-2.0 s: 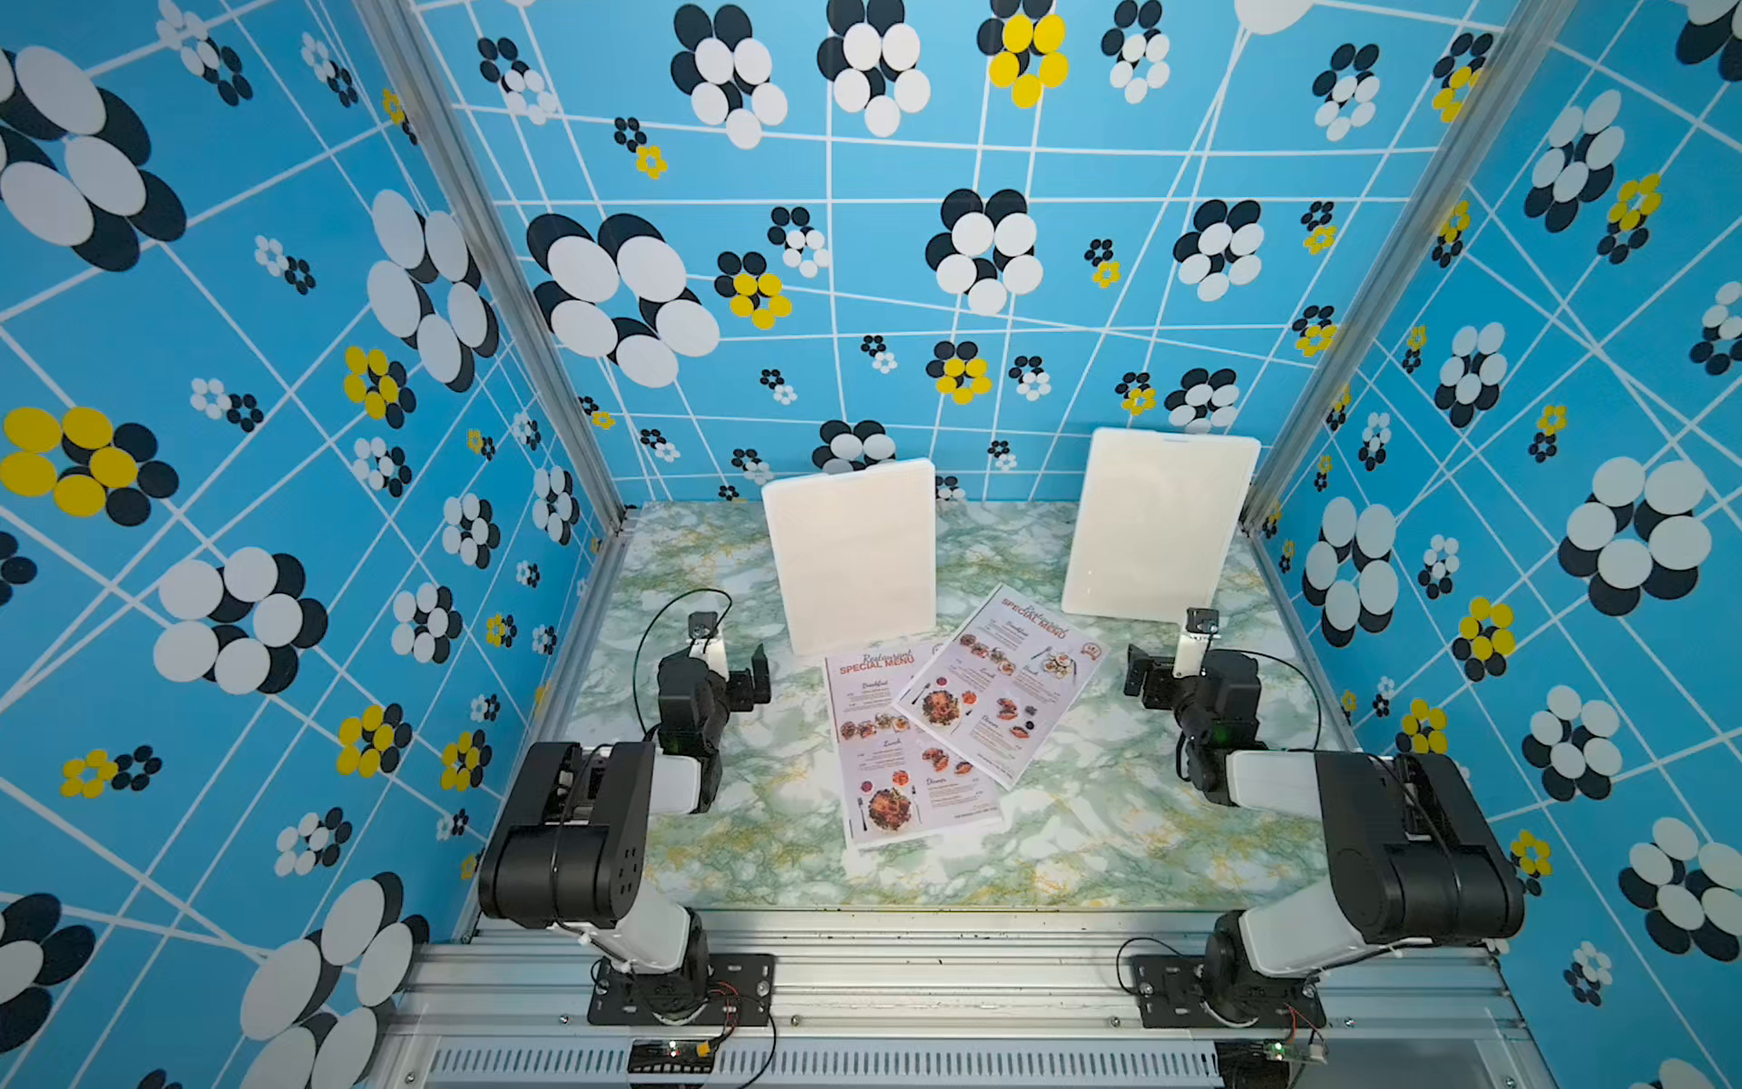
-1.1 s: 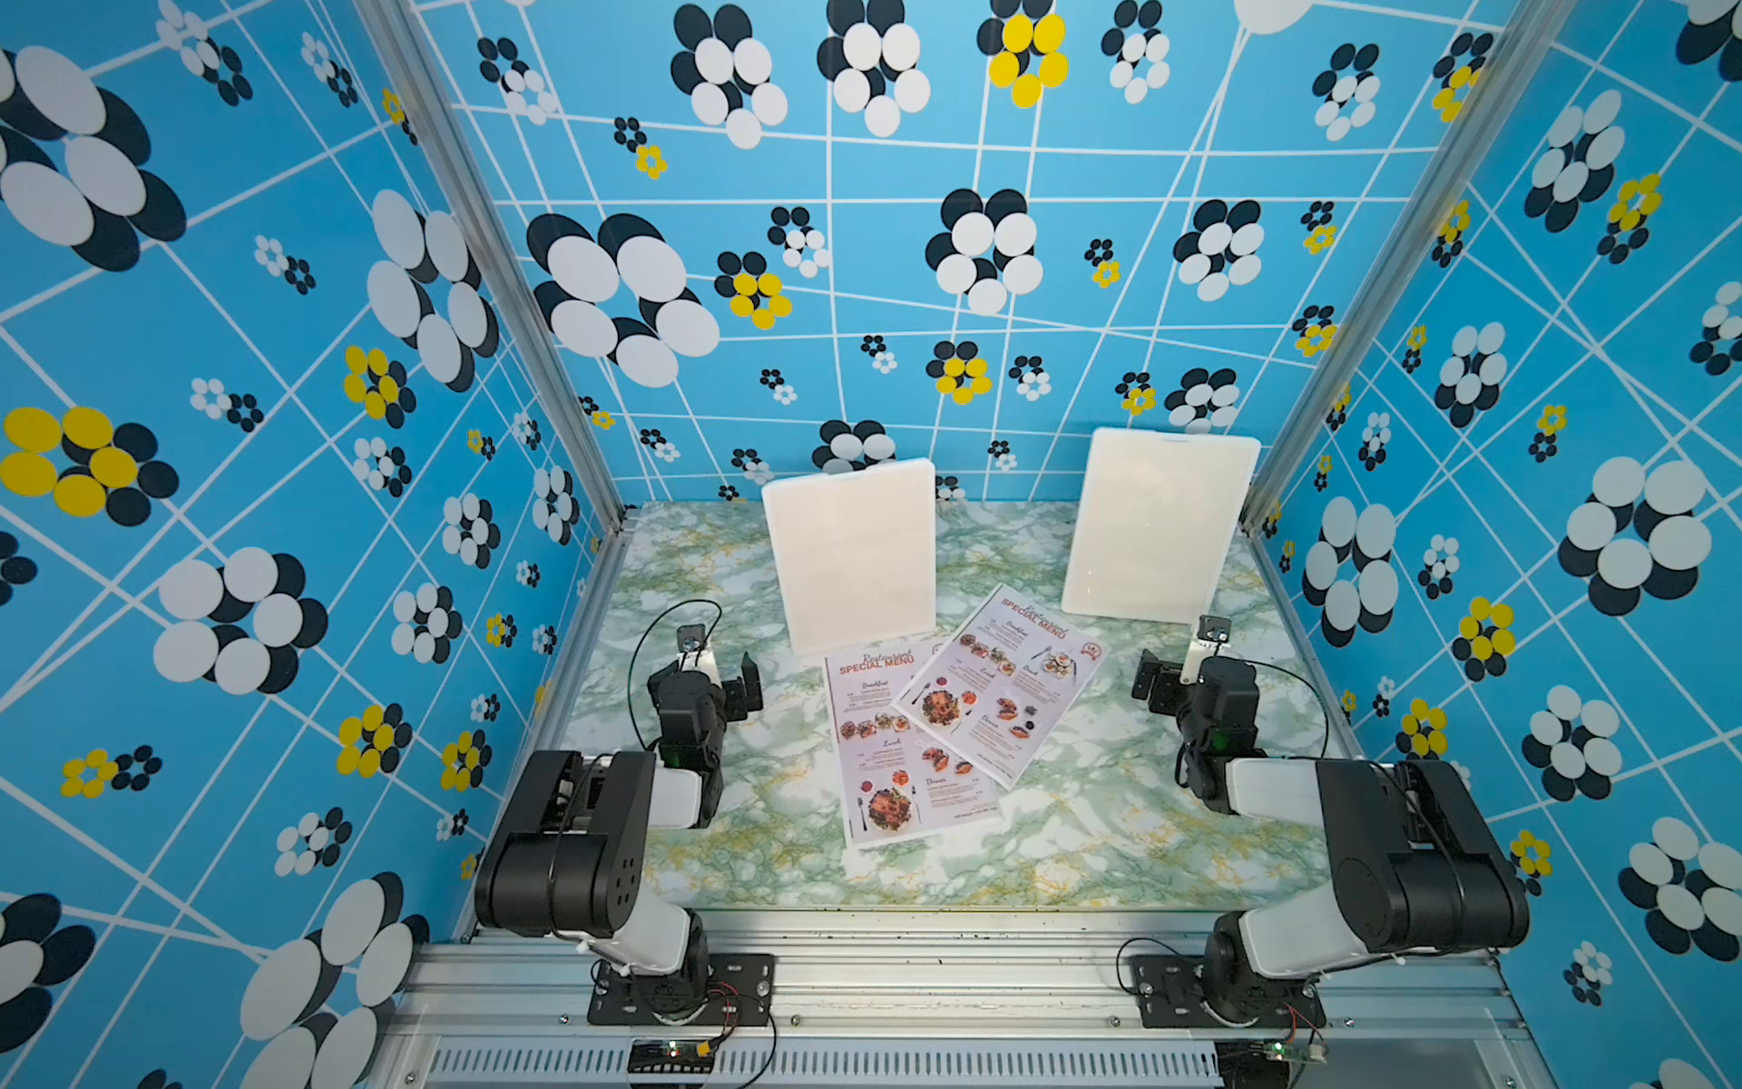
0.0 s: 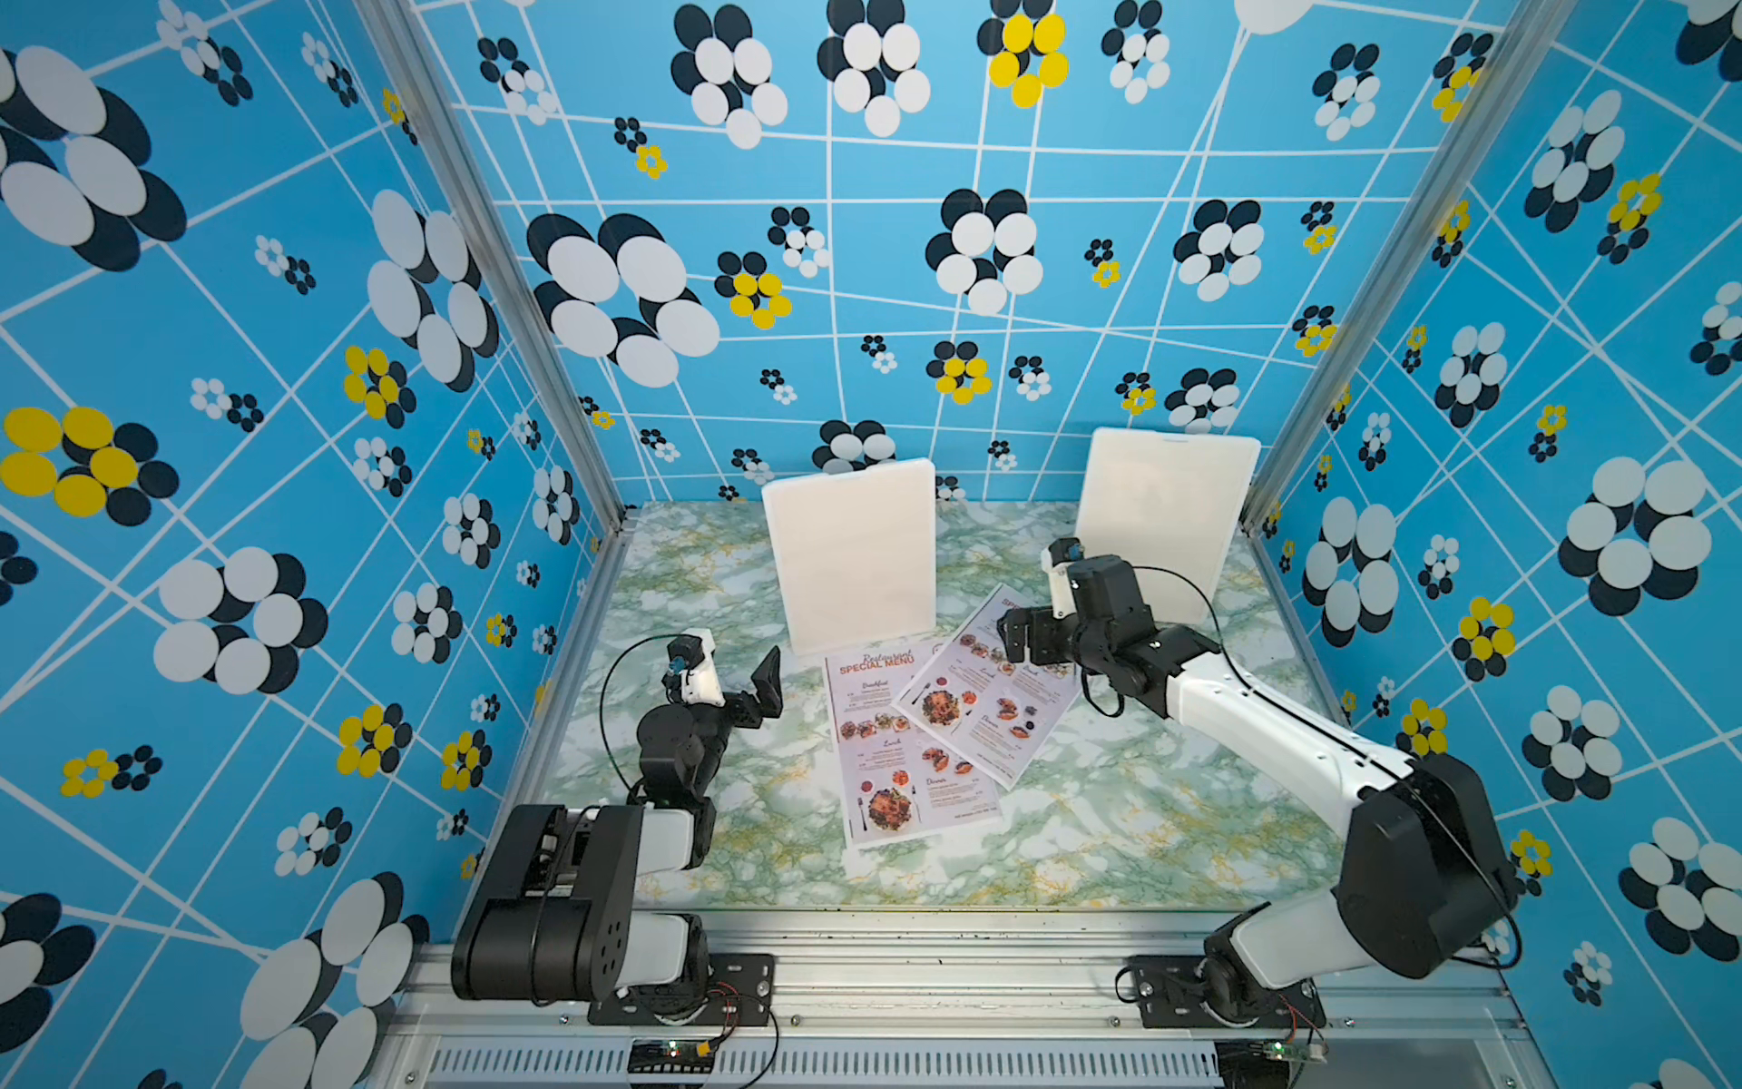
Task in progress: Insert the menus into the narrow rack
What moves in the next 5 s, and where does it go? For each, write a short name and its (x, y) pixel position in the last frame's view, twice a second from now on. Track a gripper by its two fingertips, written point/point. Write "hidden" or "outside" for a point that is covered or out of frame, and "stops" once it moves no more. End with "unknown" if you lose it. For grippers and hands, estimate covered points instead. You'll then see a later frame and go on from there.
printed menu sheet: (1002, 683) (1002, 683) (1000, 682) (996, 681) (989, 679) (984, 679) (985, 636) (988, 551) (987, 475) (960, 521) (933, 546)
robot's left gripper: (715, 647)/(777, 651) (886, 631)/(939, 669) (932, 671)/(978, 710) (939, 685)/(984, 718) (952, 689)/(996, 722) (953, 692)/(996, 725) (926, 627)/(977, 664) (773, 615)/(835, 621) (691, 632)/(744, 604) (698, 609)/(743, 575) (711, 601)/(752, 566)
robot's right gripper: (1001, 625)/(1062, 619) (1016, 694)/(1079, 696) (1024, 699)/(1083, 714) (1011, 679)/(1067, 698) (994, 665)/(1045, 683) (1008, 677)/(1028, 683) (1024, 680)/(1025, 680) (999, 529)/(999, 529) (997, 483)/(998, 483) (966, 517)/(967, 517) (923, 535)/(924, 535)

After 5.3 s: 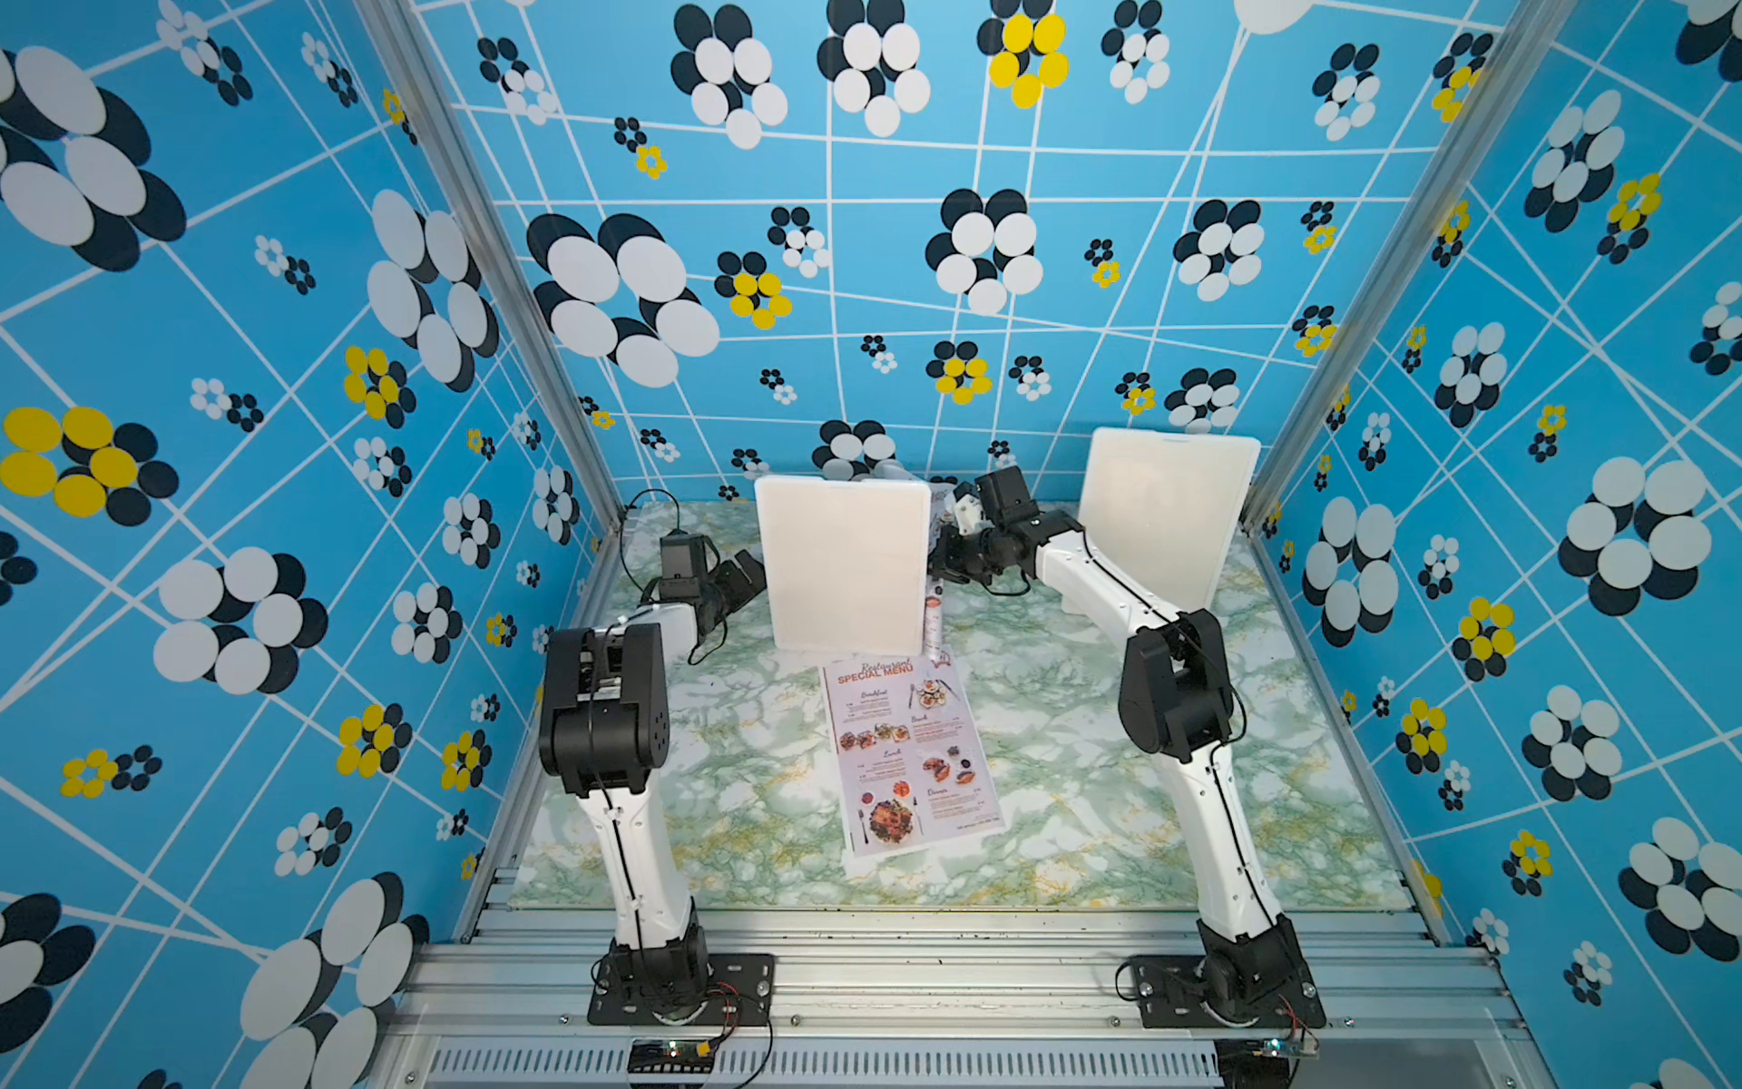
printed menu sheet: (915, 564) (918, 591) (918, 611) (939, 591) (961, 486) (914, 419) (868, 422) (866, 427) (881, 398) (887, 382) (887, 378)
printed menu sheet: (909, 751) (918, 781) (921, 804) stops
white narrow menu rack: (844, 566) (861, 594) (854, 627) (846, 640) stops
robot's left gripper: (722, 602)/(764, 569) (734, 639)/(779, 608) (742, 648)/(792, 620) (720, 635)/(770, 606) (660, 614)/(713, 581) (659, 596)/(715, 568) (673, 578)/(732, 556) (703, 538)/(754, 516) (743, 505)/(772, 480) (790, 488)/(789, 449) (807, 482)/(794, 439)
robot's right gripper: (921, 567)/(921, 567) (931, 584)/(932, 584) (937, 607)/(937, 607) (936, 607)/(937, 607) (975, 487)/(976, 487) (939, 396)/(939, 396) (871, 423)/(871, 423) (862, 424)/(863, 424) (875, 391)/(876, 392) (882, 367)/(883, 369) (882, 367)/(884, 369)

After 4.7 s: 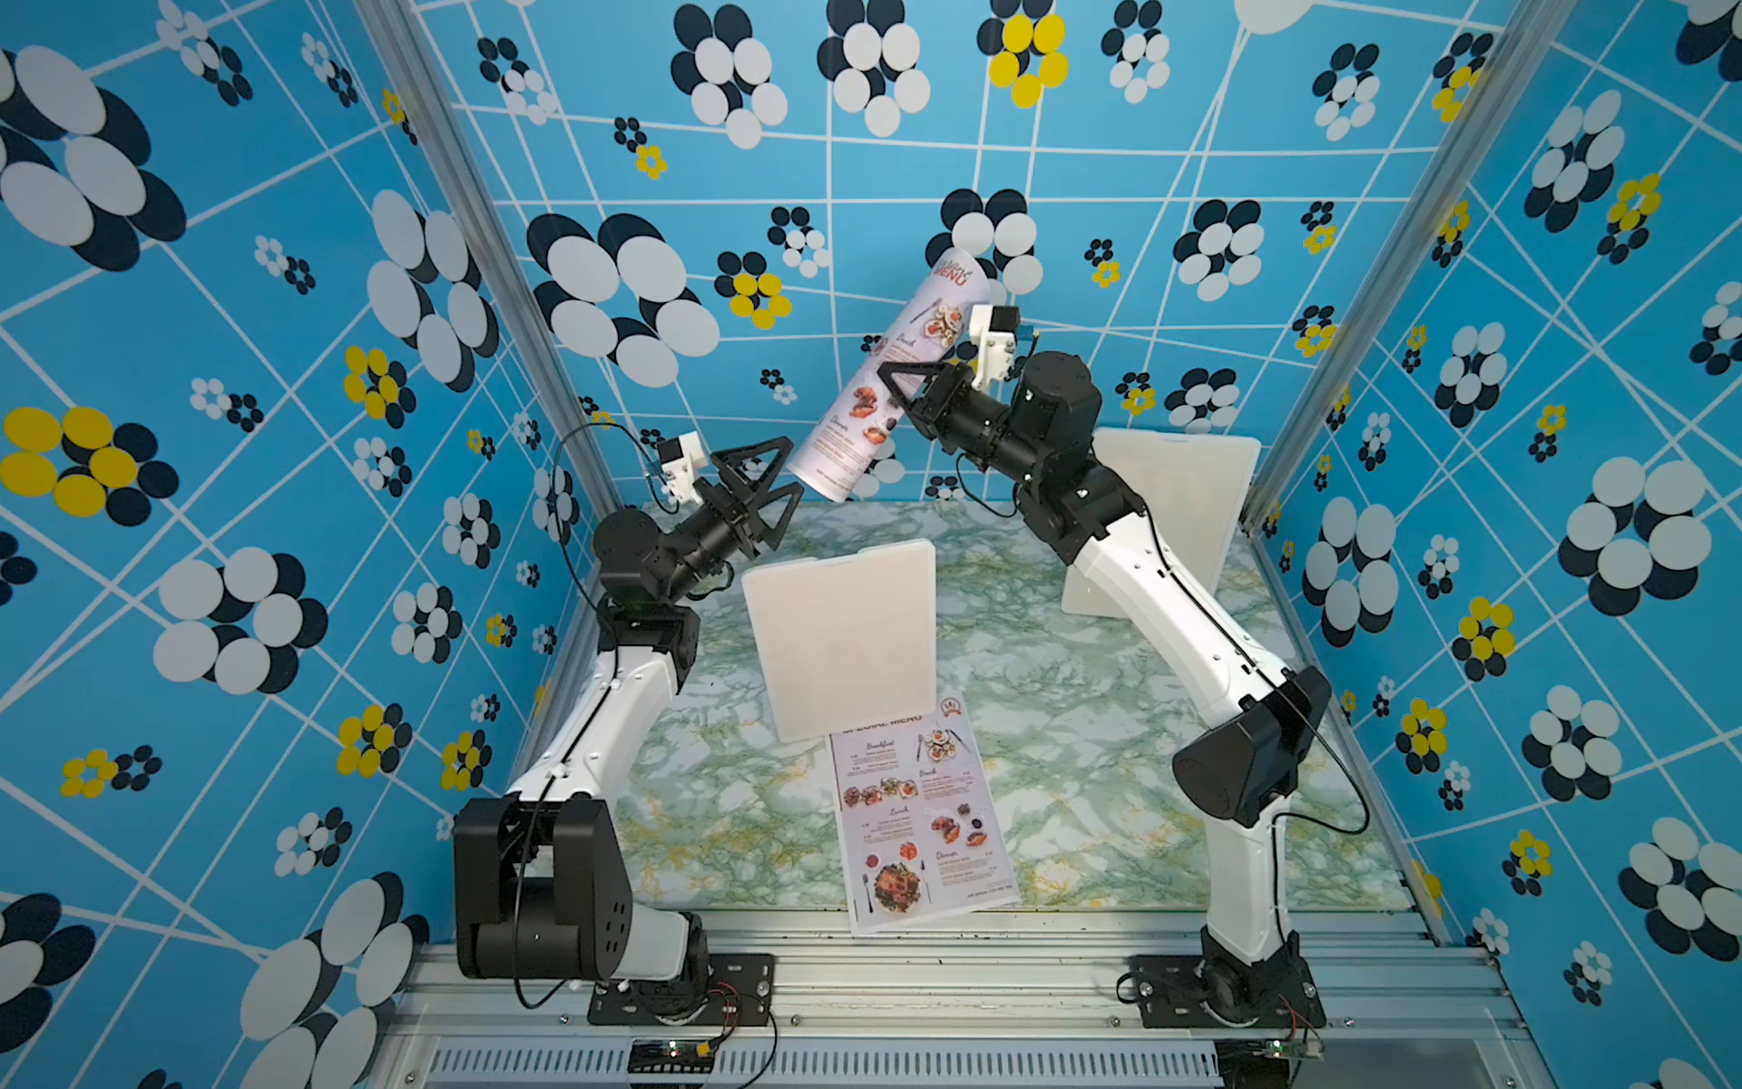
printed menu sheet: (887, 378) (887, 378) (880, 396) (866, 417) (852, 444) (838, 462) (818, 441) (797, 405) (816, 388) stops
robot's left gripper: (800, 485)/(790, 444) (805, 480)/(793, 438) (801, 482)/(794, 447) (779, 463)/(779, 444) (781, 463)/(782, 461) (782, 455)/(783, 455) (775, 435)/(776, 434) (790, 389)/(791, 389) (804, 343)/(804, 342) stops
robot's right gripper: (882, 367)/(884, 369) (881, 369)/(883, 371) (874, 382)/(877, 384) (868, 398)/(873, 401) (860, 421)/(876, 429) (860, 451)/(892, 459) (927, 479)/(965, 499) (919, 443)/(941, 474) (895, 431)/(904, 473) (902, 427)/(904, 476) (913, 383)/(899, 439)

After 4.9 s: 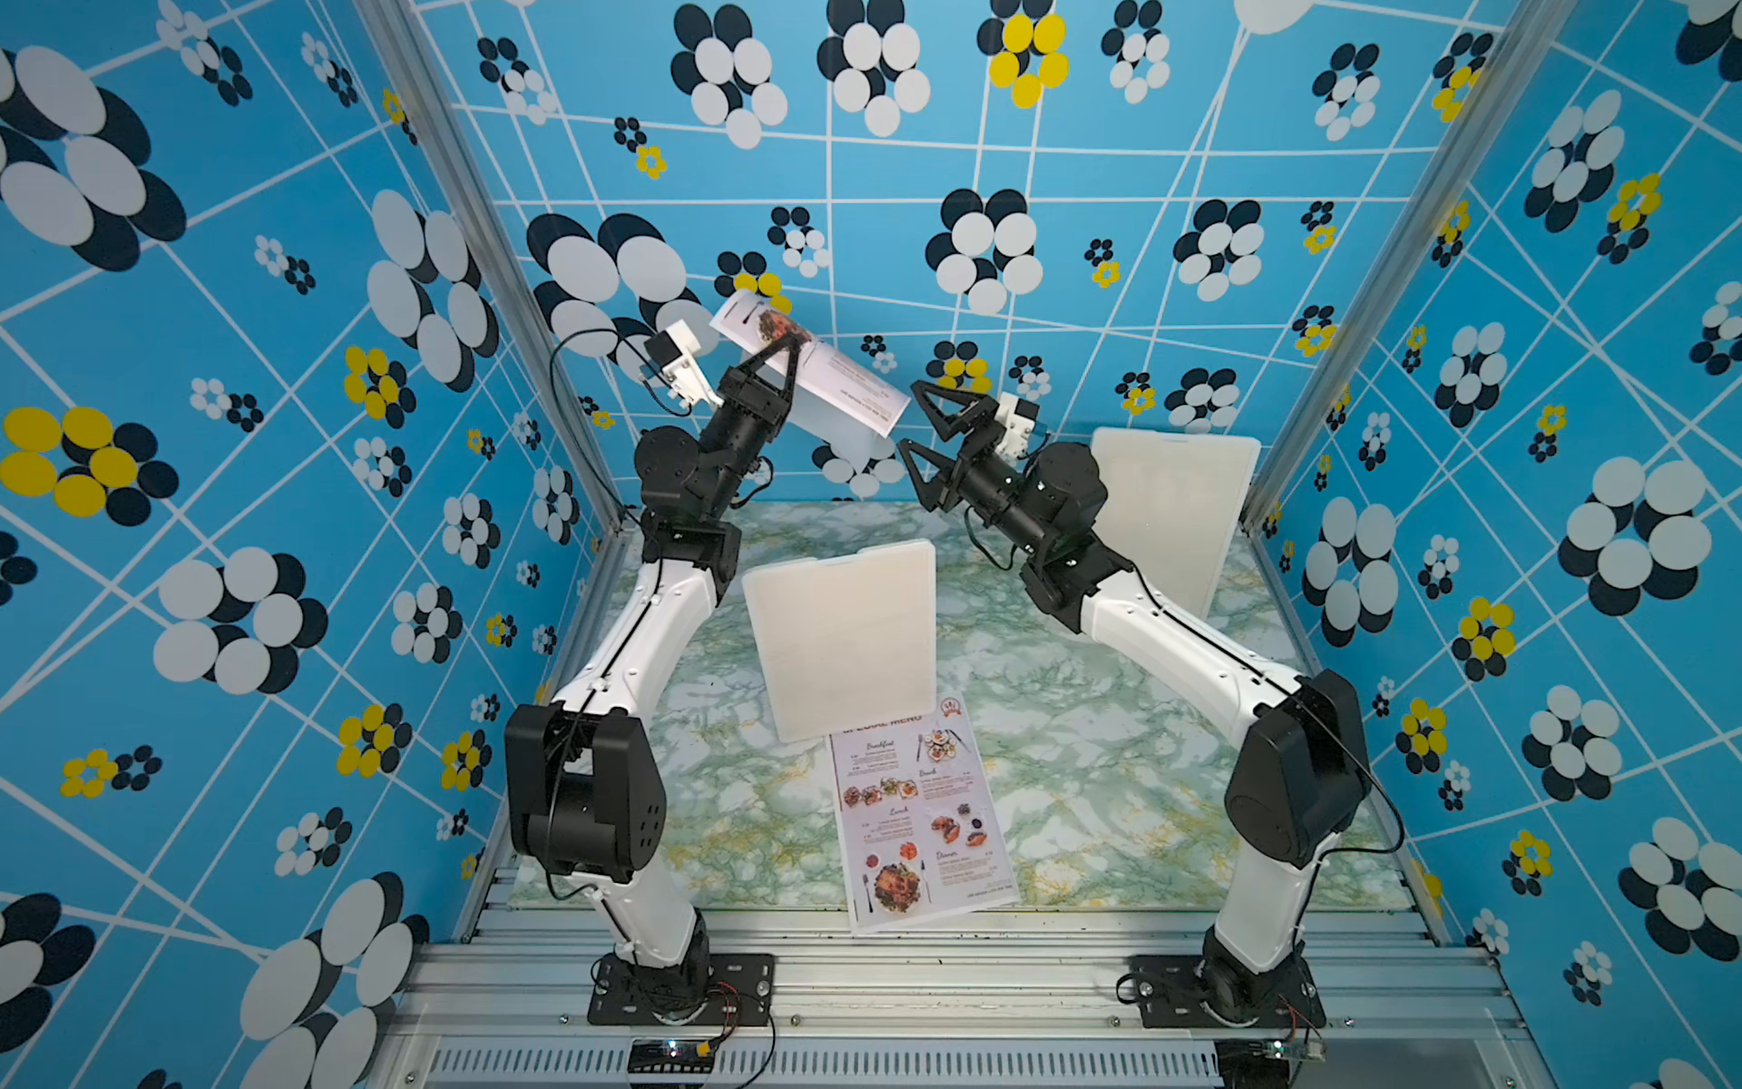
printed menu sheet: (814, 378) (807, 369) (813, 376) (823, 387) (827, 390) (825, 409) (833, 420) (838, 435) (836, 459) (828, 462) (821, 435)
robot's left gripper: (795, 337)/(795, 337) (793, 333)/(793, 333) (795, 342)/(796, 341) (806, 359)/(806, 358) (811, 369)/(811, 368) (793, 380)/(793, 380) (801, 401)/(801, 401) (805, 438)/(807, 437) (792, 461)/(796, 460) (770, 474)/(774, 474) (754, 476)/(759, 475)
robot's right gripper: (915, 385)/(901, 440) (898, 384)/(877, 440) (905, 357)/(874, 414) (905, 370)/(880, 420) (918, 369)/(900, 409) (923, 374)/(917, 396) (910, 371)/(909, 379) (904, 395)/(905, 398) (904, 412)/(905, 415) (891, 410)/(892, 412) (864, 414)/(864, 414)

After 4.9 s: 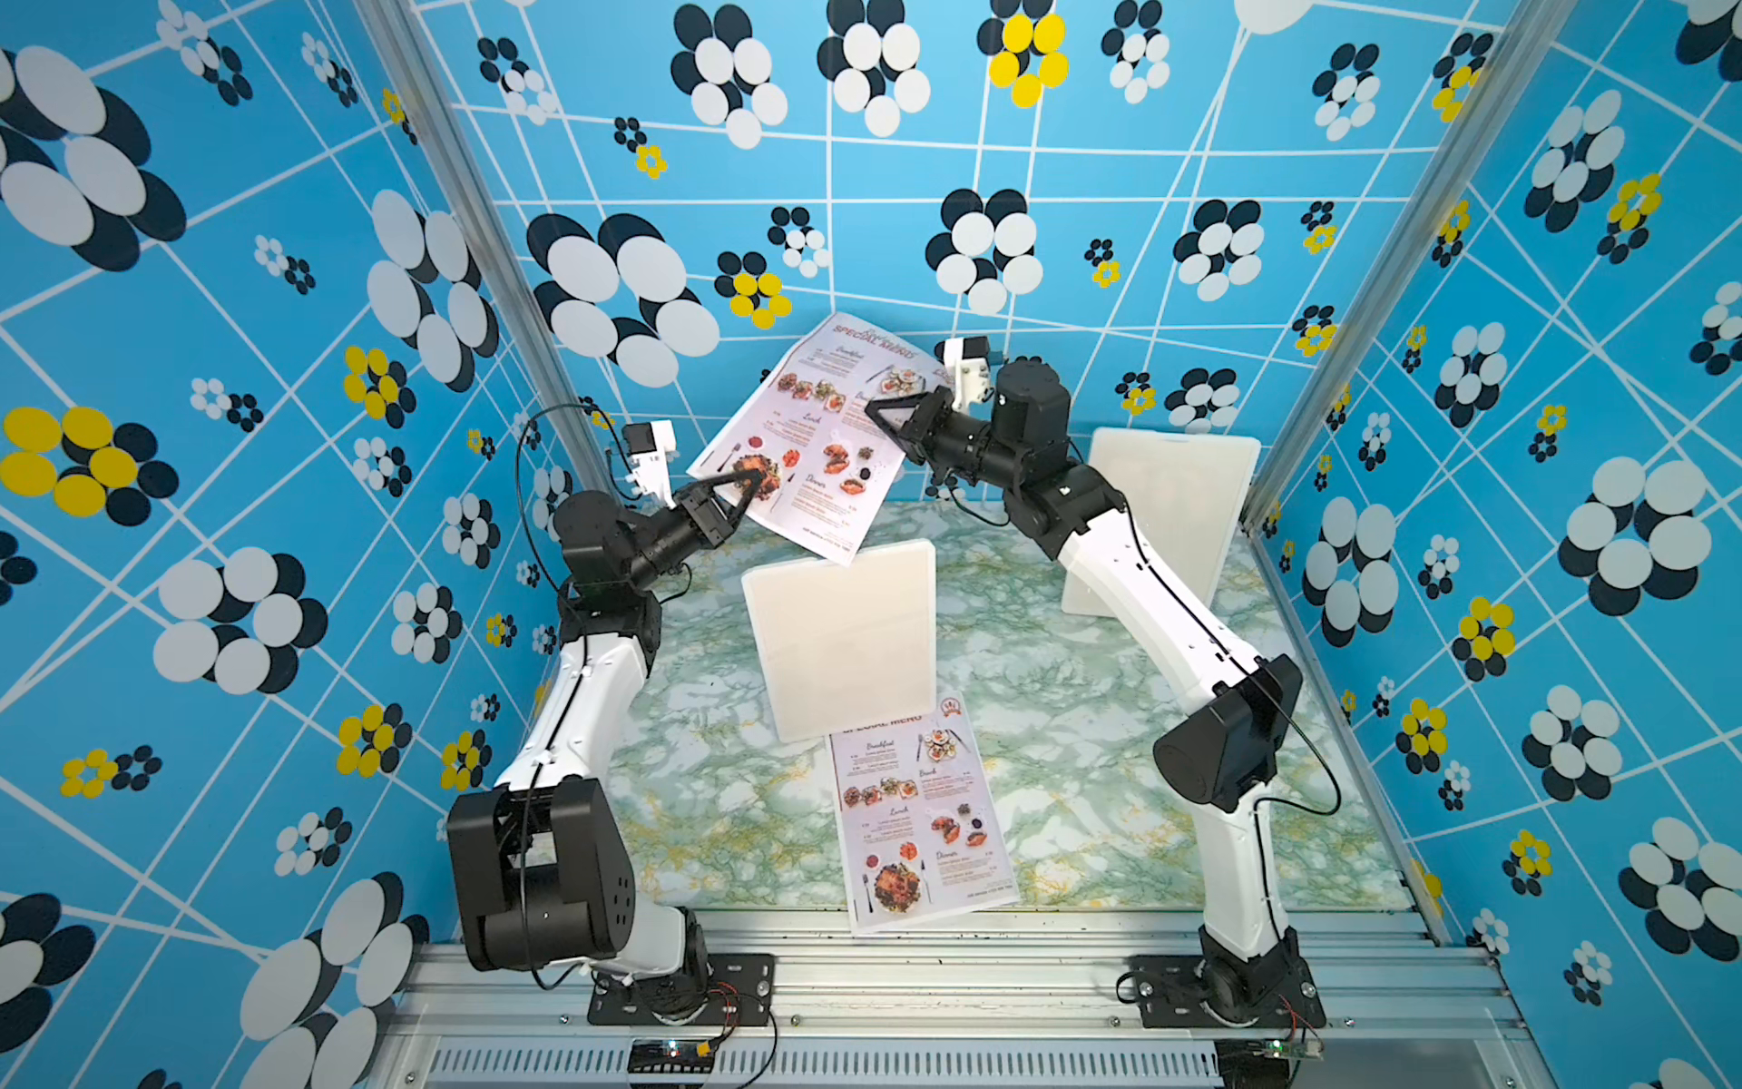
robot's right gripper: (870, 406)/(870, 407) (859, 418)/(860, 418) (861, 414)/(861, 414) (862, 404)/(862, 404) (856, 407)/(856, 407) (858, 395)/(858, 396) (856, 411)/(856, 411) (855, 426)/(855, 427) (862, 422)/(862, 422) (864, 430)/(865, 430) (868, 444)/(868, 444)

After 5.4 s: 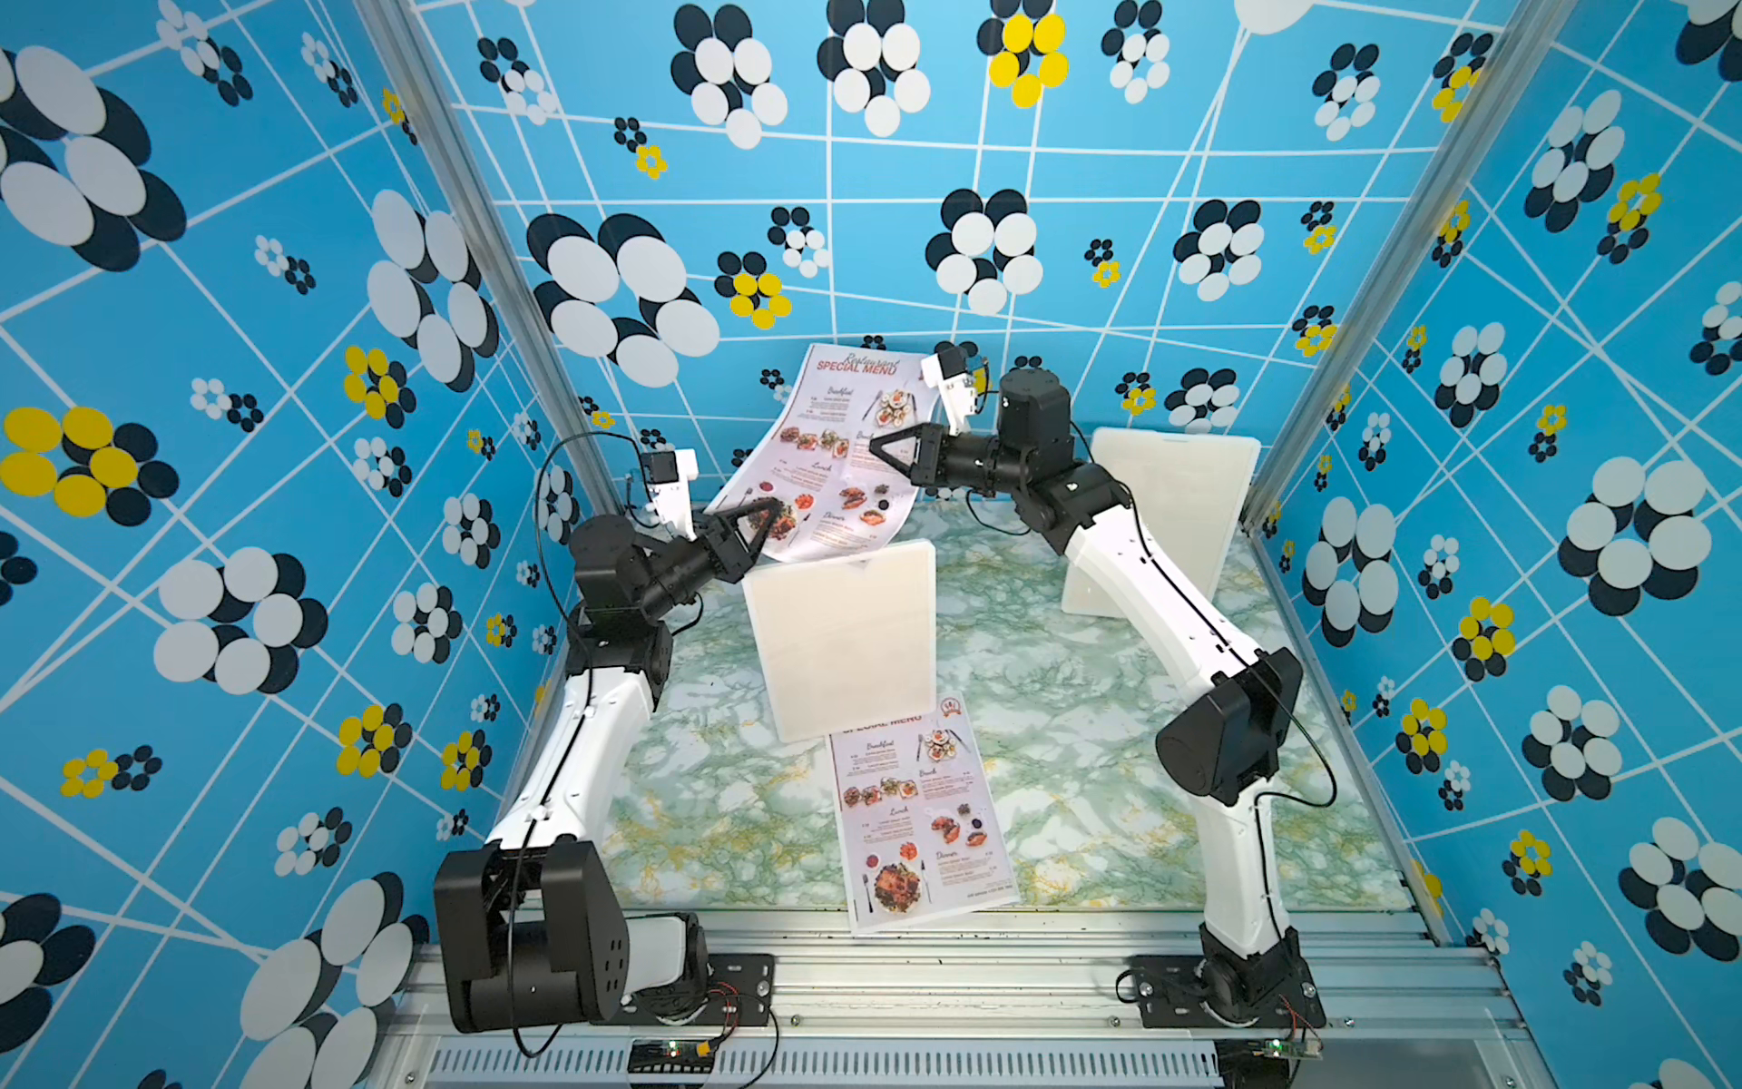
robot's right gripper: (872, 445)/(873, 445) (881, 453)/(881, 453) (878, 449)/(878, 449) (881, 453)/(882, 453) (875, 457)/(885, 455) (869, 488)/(881, 486) (877, 486)/(878, 486) (882, 504)/(883, 504) (891, 512)/(892, 512) (898, 525)/(898, 524) (897, 507)/(897, 506)

